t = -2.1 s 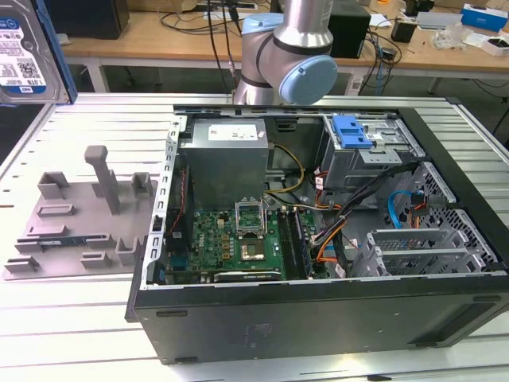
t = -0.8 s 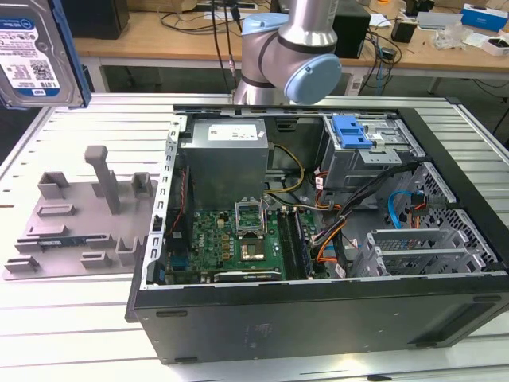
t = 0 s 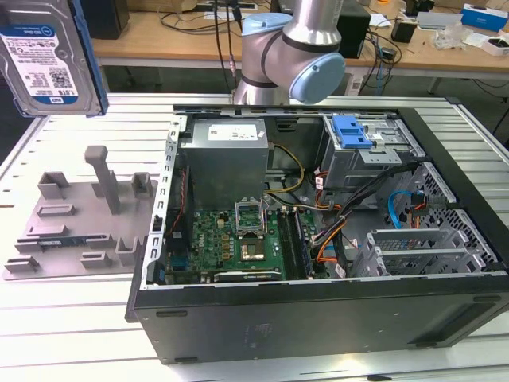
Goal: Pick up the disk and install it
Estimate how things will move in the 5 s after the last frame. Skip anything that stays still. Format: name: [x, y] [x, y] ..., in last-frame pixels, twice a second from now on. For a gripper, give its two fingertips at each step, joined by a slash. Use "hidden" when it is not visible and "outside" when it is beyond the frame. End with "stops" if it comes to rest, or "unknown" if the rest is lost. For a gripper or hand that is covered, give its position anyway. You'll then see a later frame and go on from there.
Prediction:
hard disk in blue caddy: [41, 57] [61, 59] [81, 61] [101, 62] [123, 64] [149, 67] [175, 70] [200, 73] [217, 81] [234, 88] [251, 96]
gripper: [9, 20]/outside [26, 22]/[16, 31] [46, 24]/[37, 34] [69, 26]/[62, 36] [93, 28]/[86, 37] [119, 30]/[114, 39] [144, 33]/[141, 43] [173, 38]/[171, 48] [192, 44]/[191, 54] [216, 53]/[217, 65] [234, 62]/[236, 75]

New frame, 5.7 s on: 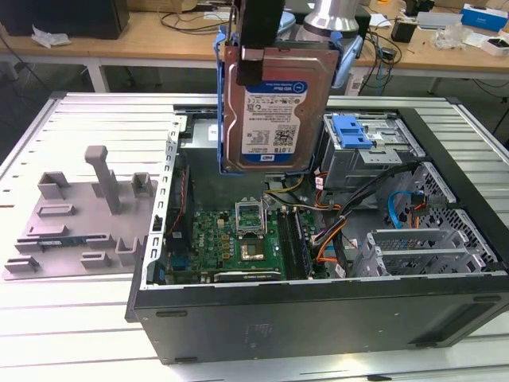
hard disk in blue caddy: [274, 107] [298, 109] [321, 111] [342, 113] [369, 116] [375, 117] [376, 118] [376, 118] [376, 118] [378, 118] [380, 121]
gripper: [246, 69]/[248, 83] [261, 72]/[264, 86] [296, 74]/[302, 88] [321, 76]/[328, 90] [348, 79]/[357, 94] [352, 80]/[361, 95] stops

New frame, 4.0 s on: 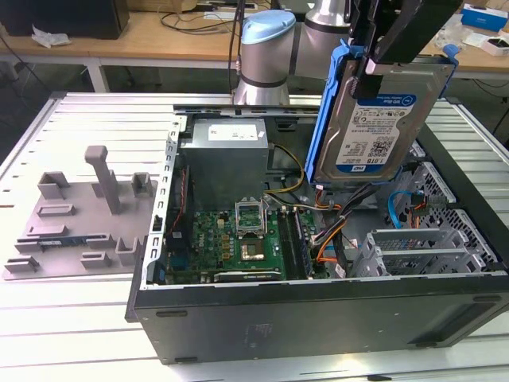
hard disk in blue caddy: [376, 118] [378, 118] [380, 121] [381, 126] [383, 133] [386, 141] [389, 150] [409, 157] [428, 162] [442, 165] [446, 167]
gripper: [352, 81]/[361, 95] [355, 82]/[364, 96] [354, 82]/[362, 97] [355, 87]/[363, 103] [358, 94]/[366, 111] [361, 103]/[370, 122] [364, 113]/[372, 132] [379, 120]/[389, 140] [408, 124]/[419, 144] [424, 128]/[436, 148] [434, 134]/[447, 154]

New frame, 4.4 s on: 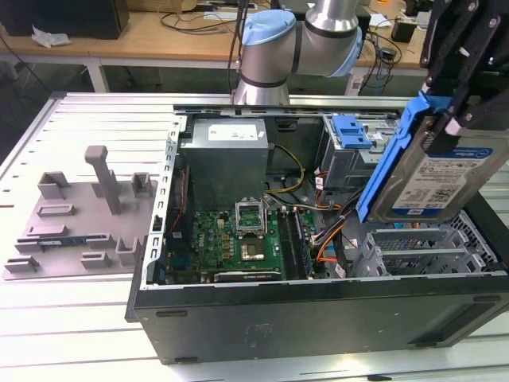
hard disk in blue caddy: [441, 165] [445, 166] [448, 168] [452, 170] [454, 171] [456, 172] [457, 172] [459, 173] [459, 174] [459, 176] [457, 180]
gripper: [421, 127]/[434, 147] [433, 133]/[447, 154] [434, 134]/[448, 154] [434, 133]/[448, 153] [441, 136]/[456, 156] [444, 137]/[459, 156] [442, 137]/[457, 156] [441, 138]/[456, 158] [440, 140]/[454, 159] [440, 142]/[453, 161] [438, 147]/[452, 166]

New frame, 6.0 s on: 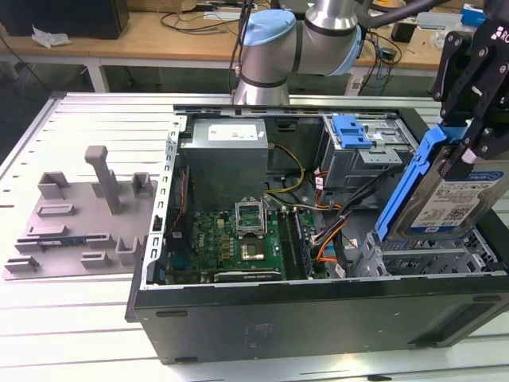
hard disk in blue caddy: [457, 187] [451, 194] [446, 200] [440, 207] [435, 214] [430, 221] [417, 240] [407, 256] [403, 263] stops
gripper: [438, 154]/[451, 173] [436, 157]/[449, 177] [433, 163]/[446, 182] [427, 174]/[439, 194] [422, 183]/[434, 203] [418, 192]/[429, 211] [415, 196]/[426, 216] [412, 189]/[430, 222] stops

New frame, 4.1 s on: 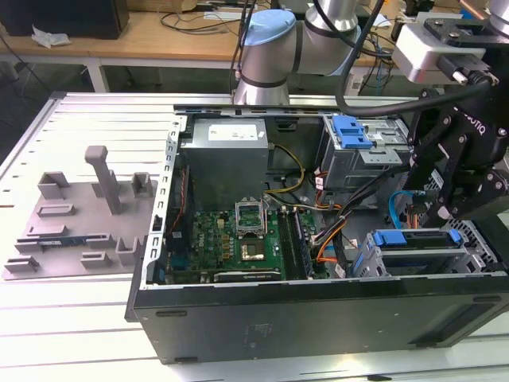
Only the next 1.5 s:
gripper: [412, 189]/[431, 222] [412, 189]/[430, 222] [412, 189]/[430, 222] [426, 188]/[446, 221]

